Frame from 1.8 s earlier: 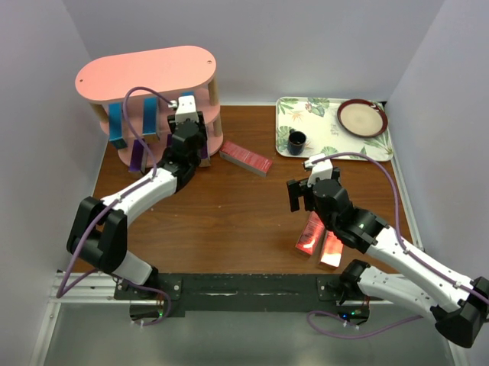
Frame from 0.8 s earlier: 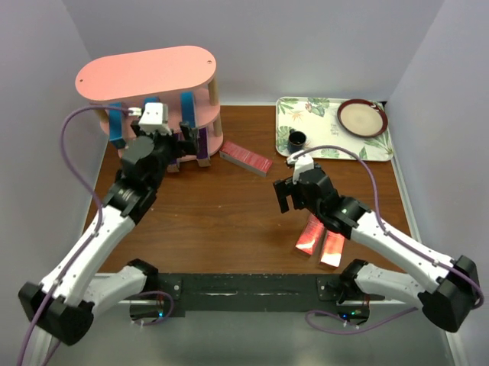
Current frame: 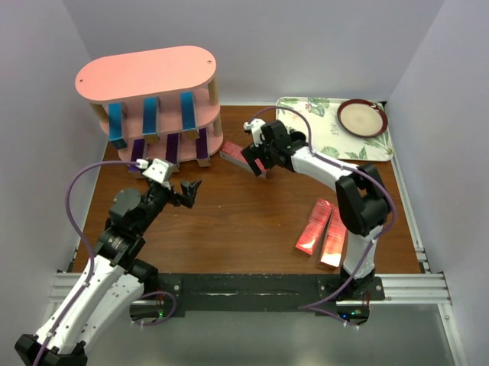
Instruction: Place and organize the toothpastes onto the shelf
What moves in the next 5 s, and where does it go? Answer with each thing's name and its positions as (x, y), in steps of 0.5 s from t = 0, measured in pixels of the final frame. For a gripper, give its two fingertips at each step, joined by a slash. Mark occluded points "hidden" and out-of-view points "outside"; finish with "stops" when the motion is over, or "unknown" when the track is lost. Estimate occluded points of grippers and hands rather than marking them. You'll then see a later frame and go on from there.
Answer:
red toothpaste box: (246, 159) (245, 160) (251, 174) (257, 176) (243, 189) (242, 193) (241, 196) (241, 196) (239, 194) (227, 165) (200, 120)
robot's left gripper: (174, 166)/(200, 179) (174, 167)/(200, 180) (175, 167)/(201, 180) (180, 169)/(204, 183) (187, 170)/(210, 176) (202, 183)/(219, 182) (212, 190)/(224, 187) (221, 188)/(228, 187) (222, 189)/(227, 187) (209, 167)/(215, 166) (171, 120)/(177, 117)
robot's right gripper: (253, 168)/(272, 153) (252, 175)/(267, 160) (262, 190)/(272, 181) (270, 201)/(281, 192) (262, 214)/(271, 201) (260, 219)/(268, 205) (258, 219)/(265, 205) (257, 219)/(264, 205) (254, 222)/(266, 199) (265, 204)/(285, 183) (274, 195)/(299, 178)

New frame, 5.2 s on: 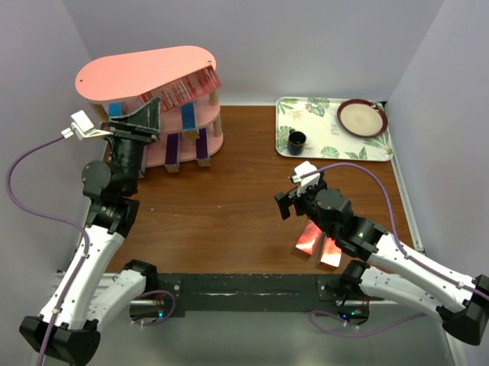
red toothpaste box: (180, 90) (126, 81) (89, 76) (92, 79) (95, 77) (98, 79) (100, 80) (103, 79) stops
robot's left gripper: (150, 101)/(156, 97) (96, 89)/(101, 79) (70, 99)/(73, 87) (80, 102)/(80, 90) (87, 105)/(90, 87) (90, 110)/(98, 88) (89, 116)/(104, 91) (93, 112)/(113, 89) (87, 117)/(110, 95) (84, 110)/(119, 98) (174, 139)/(199, 150)
robot's right gripper: (275, 195)/(300, 179) (275, 196)/(300, 179) (274, 197)/(298, 180) (273, 199)/(297, 181) (273, 199)/(297, 182) (273, 199)/(297, 182) (273, 199)/(297, 182) (273, 200)/(297, 182) (273, 200)/(297, 182) (274, 199)/(298, 182) (297, 188)/(325, 183)

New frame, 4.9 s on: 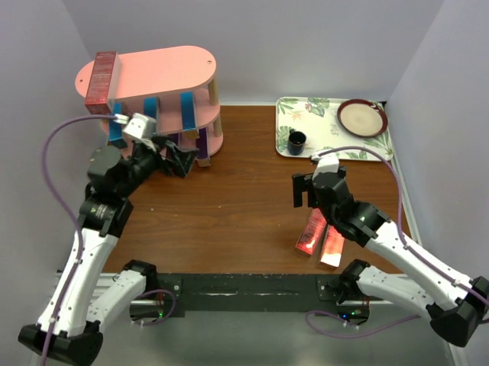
red toothpaste box: (314, 226) (314, 226) (314, 226) (314, 226) (312, 226) (301, 221) (277, 175) (249, 118) (172, 61) (143, 67) (142, 75)
robot's left gripper: (173, 138)/(198, 149) (249, 191)/(270, 208) (280, 227)/(301, 247) (298, 236)/(320, 255) (295, 236)/(311, 248) (284, 234)/(298, 244) (264, 202)/(280, 210) (230, 146)/(249, 153) (160, 93)/(183, 95) (139, 95)/(159, 95) (134, 97)/(154, 97)
robot's right gripper: (296, 189)/(325, 183) (321, 177)/(351, 180) (330, 179)/(361, 184) (333, 180)/(363, 186) (332, 181)/(362, 187) (332, 181)/(362, 186) (335, 181)/(365, 186) (335, 181)/(365, 187) (332, 181)/(362, 186) (327, 182)/(357, 186) (325, 182)/(355, 185)

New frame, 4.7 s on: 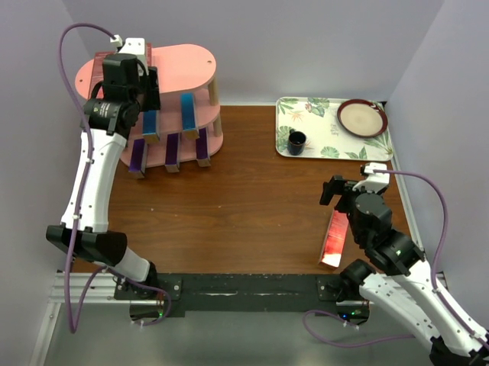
red toothpaste box: (335, 237) (335, 237) (335, 237) (335, 237) (335, 237) (335, 237) (335, 237) (332, 236) (325, 233) (318, 226) (316, 224)
robot's left gripper: (134, 96)/(154, 96) (133, 97)/(153, 97) (130, 96)/(155, 96) (125, 86)/(158, 86) (132, 86)/(166, 90) (184, 148)/(208, 164) (200, 182)/(218, 199) (200, 182)/(219, 198) (218, 195)/(235, 213) (267, 214)/(283, 238) (295, 226)/(311, 253)
robot's right gripper: (325, 182)/(355, 185) (325, 182)/(355, 185) (324, 182)/(354, 185) (323, 183)/(353, 185) (322, 184)/(352, 186) (324, 195)/(354, 200) (333, 210)/(360, 220) (327, 217)/(343, 222) (323, 213)/(338, 219) (320, 201)/(334, 210) (319, 201)/(332, 210)

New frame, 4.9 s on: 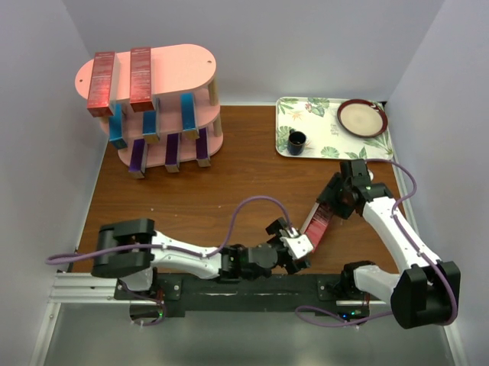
red toothpaste box: (316, 224) (316, 224) (316, 223) (314, 222) (308, 216) (288, 188) (254, 138) (213, 97) (186, 69) stops
robot's left gripper: (292, 224)/(308, 250) (307, 231)/(324, 256) (301, 230)/(318, 250) (298, 229)/(311, 240) (292, 228)/(305, 240) (268, 203)/(284, 213) (238, 139)/(259, 144) (183, 77)/(205, 78) (176, 83)/(196, 84) (174, 84)/(194, 83) (170, 84)/(196, 83)
robot's right gripper: (319, 201)/(332, 210) (319, 201)/(333, 211) (318, 201)/(331, 211) (318, 200)/(330, 210) (312, 193)/(333, 210) (330, 177)/(353, 192) (332, 184)/(357, 196) (329, 188)/(355, 198) stops

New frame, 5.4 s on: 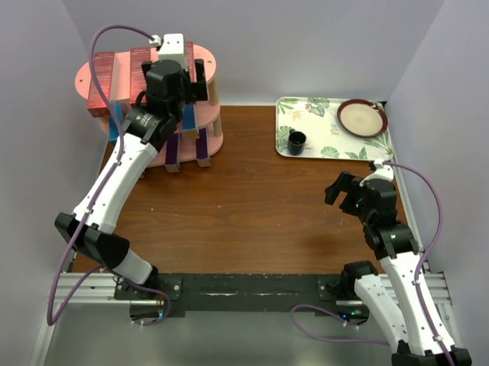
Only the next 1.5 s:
robot's left gripper: (167, 81)/(199, 80) (123, 70)/(164, 71) (65, 166)/(107, 168) (90, 189)/(126, 186)
robot's right gripper: (327, 189)/(353, 197) (331, 186)/(357, 194) (343, 180)/(371, 189) (347, 187)/(375, 196)

